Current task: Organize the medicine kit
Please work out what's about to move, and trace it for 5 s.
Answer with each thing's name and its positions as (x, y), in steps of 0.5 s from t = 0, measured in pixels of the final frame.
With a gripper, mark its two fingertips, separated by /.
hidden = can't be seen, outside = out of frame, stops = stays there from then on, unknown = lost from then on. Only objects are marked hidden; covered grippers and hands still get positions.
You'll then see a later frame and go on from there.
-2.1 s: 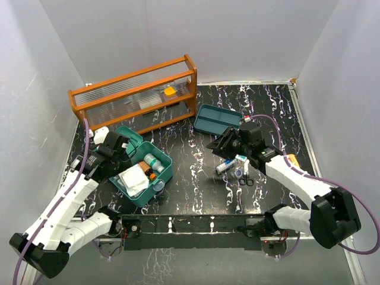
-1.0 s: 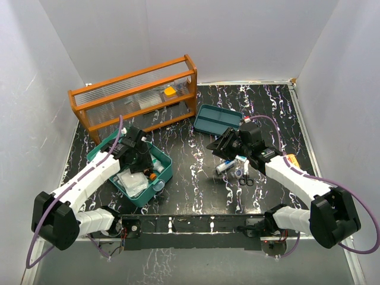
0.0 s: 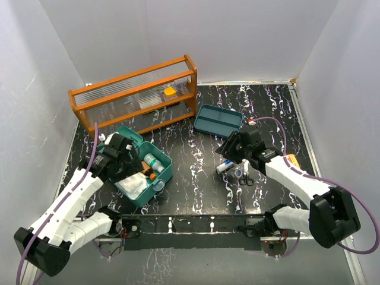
blue and white bandage roll: (225, 166) (225, 166) (223, 166) (217, 162) (202, 155) (190, 150) (188, 149) (184, 149) (169, 150) (154, 154) (156, 166)
robot's left gripper: (124, 176)/(140, 169) (121, 182)/(139, 172) (120, 182)/(137, 171) (122, 164)/(141, 154) (160, 149)/(174, 145) (181, 156)/(190, 152) (188, 157)/(194, 154) (186, 156)/(189, 155) (167, 151)/(172, 152) (150, 162)/(154, 164) (153, 172)/(158, 173)
robot's right gripper: (217, 151)/(223, 155) (226, 156)/(234, 161) (221, 160)/(229, 165) (220, 160)/(224, 162) (200, 148)/(204, 150) (188, 144)/(190, 145) (185, 144)/(187, 145) (184, 145)/(188, 147) (189, 144)/(197, 148) (193, 145)/(200, 149) (192, 146)/(199, 151)

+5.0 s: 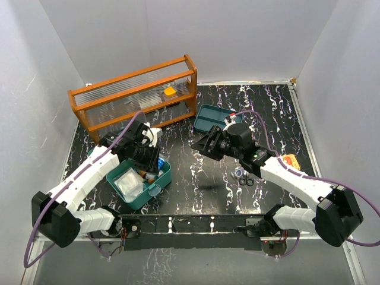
blue and white bandage roll: (156, 167) (154, 175) (157, 173) (157, 173) (157, 173) hidden hidden hidden hidden hidden hidden
robot's left gripper: (153, 172)/(158, 173) (150, 179)/(155, 180) (150, 177)/(162, 179) (151, 173)/(159, 174) (157, 180)/(160, 180) (158, 179)/(162, 179) (152, 160)/(161, 160) (134, 148)/(149, 146) (104, 156)/(120, 151) (105, 163)/(122, 159) (106, 162)/(123, 157)
robot's right gripper: (192, 146)/(199, 151) (192, 146)/(199, 151) (192, 146)/(199, 151) (193, 147)/(200, 152) (194, 146)/(201, 151) (208, 144)/(217, 148) (221, 135)/(231, 139) (218, 129)/(231, 132) (215, 131)/(229, 134) (211, 130)/(224, 132) (203, 137)/(216, 138)

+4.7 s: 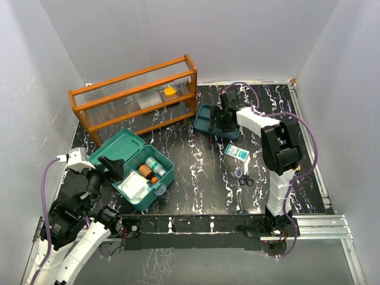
dark teal divided tray: (218, 121) (213, 133) (205, 148) (202, 149) stops
small tape roll in clear wrap: (238, 173) (238, 173) (238, 173) (238, 173) (238, 173) (238, 173) (238, 173) (238, 173) (237, 173) (234, 166) (225, 154)
teal and white sachet: (236, 153) (236, 156) (235, 161) (235, 161) (235, 161) (235, 161) (235, 161) (235, 161) (233, 161) (234, 158) (233, 157)
robot's left gripper: (105, 163)/(122, 158) (109, 159)/(127, 155) (116, 154)/(134, 150) (120, 147)/(138, 144) (124, 145)/(142, 142) (126, 144)/(144, 141) (127, 143)/(144, 140) (126, 144)/(143, 141) (126, 145)/(144, 141) (125, 142)/(142, 138) (124, 143)/(141, 139)
robot's right gripper: (210, 130)/(222, 131) (197, 145)/(209, 145) (179, 156)/(191, 156) (206, 139)/(219, 143) (240, 157)/(245, 160) (239, 168)/(245, 171) (239, 171)/(244, 174) (239, 171)/(246, 174) (239, 173)/(241, 174) (236, 167)/(238, 167) (230, 151)/(232, 151)

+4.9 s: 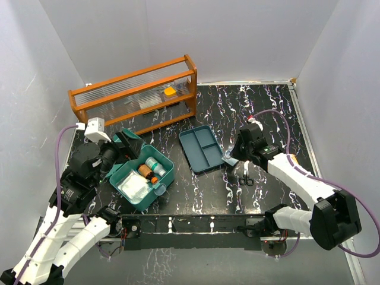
small tape roll in clear wrap: (227, 155) (221, 150) (211, 140) (206, 137) stops
robot's left gripper: (124, 142)/(142, 139) (124, 143)/(141, 139) (123, 143)/(141, 139) (124, 143)/(141, 139) (122, 143)/(139, 139) (121, 144)/(138, 140) (121, 144)/(138, 140) (119, 146)/(136, 142) stops
robot's right gripper: (231, 154)/(232, 154) (223, 151)/(225, 151) (211, 135)/(213, 135) (206, 135)/(209, 135) (218, 133)/(224, 133) (234, 141)/(242, 142) (233, 148)/(241, 149) (231, 150)/(239, 151) (235, 151)/(236, 151) (234, 143)/(235, 143) (220, 141)/(221, 141)

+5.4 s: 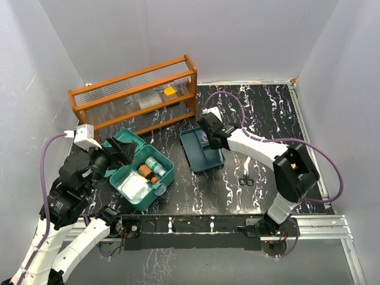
teal and white sachet: (219, 152) (216, 154) (213, 155) stops
robot's left gripper: (118, 146)/(135, 142) (118, 147)/(135, 143) (117, 147)/(135, 143) (117, 147)/(135, 143) (117, 147)/(135, 143) (123, 142)/(140, 140) (126, 138)/(144, 138) stops
robot's right gripper: (218, 144)/(219, 143) (213, 149)/(216, 148) (206, 150)/(211, 149) (211, 151)/(213, 150) (209, 154)/(211, 153) (208, 156)/(211, 156) (222, 148)/(232, 149) (241, 158)/(254, 162) (239, 165)/(251, 169) (244, 166)/(248, 167) (241, 167)/(244, 168)

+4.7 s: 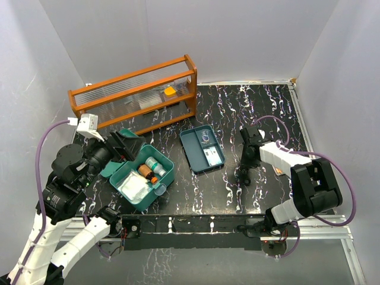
black-handled scissors: (245, 174) (239, 175) (238, 175) (236, 174) (236, 174) (235, 173) stops
robot's left gripper: (127, 136)/(144, 137) (128, 137)/(145, 138) (128, 138)/(145, 138) (129, 138)/(146, 138) (129, 138)/(146, 138) (129, 138)/(146, 138) (129, 138)/(146, 138) (129, 138)/(146, 138) (129, 138)/(146, 138) (138, 137)/(154, 139) (165, 139)/(176, 142)
robot's right gripper: (244, 166)/(247, 167) (239, 167)/(240, 167) (237, 170)/(243, 171) (235, 172)/(239, 173) (235, 170)/(238, 170) (236, 164)/(240, 164) (233, 158)/(238, 159) (236, 156)/(238, 156) (234, 153)/(235, 153) (232, 154)/(239, 155) (234, 166)/(241, 167)

